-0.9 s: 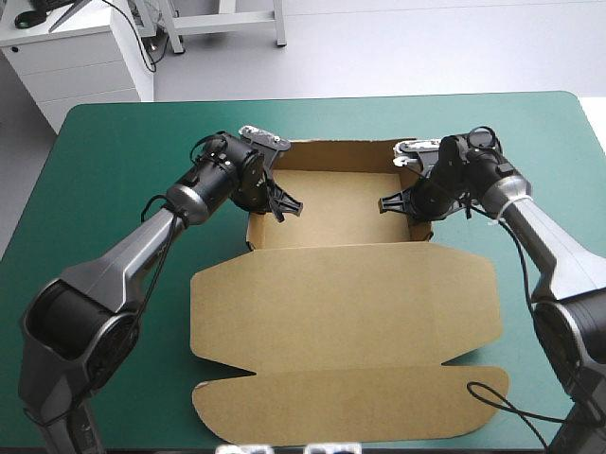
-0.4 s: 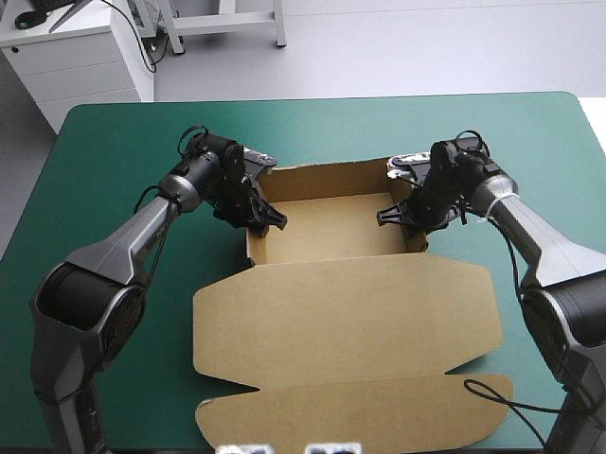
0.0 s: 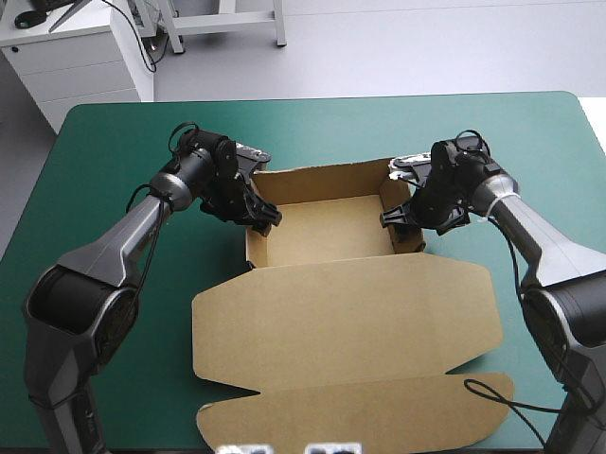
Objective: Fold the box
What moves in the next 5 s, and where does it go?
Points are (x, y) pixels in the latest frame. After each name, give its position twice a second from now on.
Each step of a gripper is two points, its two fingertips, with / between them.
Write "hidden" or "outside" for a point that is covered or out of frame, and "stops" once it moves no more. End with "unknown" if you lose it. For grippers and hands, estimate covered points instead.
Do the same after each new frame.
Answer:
brown cardboard box with open lid: (347, 319) (347, 319) (347, 319) (347, 319) (347, 319) (347, 319) (352, 315) (390, 294) (489, 254) (526, 238) (519, 248)
left gripper: (267, 230)/(245, 224) (256, 207)/(238, 199) (214, 190)/(196, 178) (169, 224)/(157, 202) (148, 312)/(137, 288) (147, 347)/(136, 322) (146, 373)/(135, 348) (146, 372)/(136, 347) (147, 367)/(137, 342) stops
right gripper: (396, 230)/(420, 226) (402, 214)/(426, 209) (411, 210)/(432, 206) (406, 212)/(427, 208) (403, 214)/(424, 210) (394, 220)/(416, 215) (391, 219)/(410, 214) (401, 200)/(409, 198) outside outside (596, 166)/(604, 170)

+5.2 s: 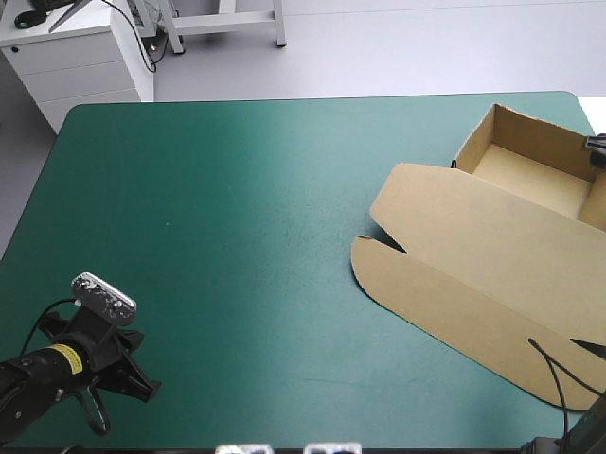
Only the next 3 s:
left gripper: (149, 363)/(138, 339) (149, 361)/(139, 337) (153, 363)/(143, 338) (158, 366)/(148, 342) (164, 370)/(153, 346) (166, 373)/(156, 348) (167, 375)/(156, 350)
right gripper: (596, 166)/(604, 170) (578, 148)/(601, 152) (554, 189)/(577, 185) (525, 267)/(543, 250) (497, 345)/(509, 314) (486, 377)/(495, 342) (484, 383)/(494, 348)

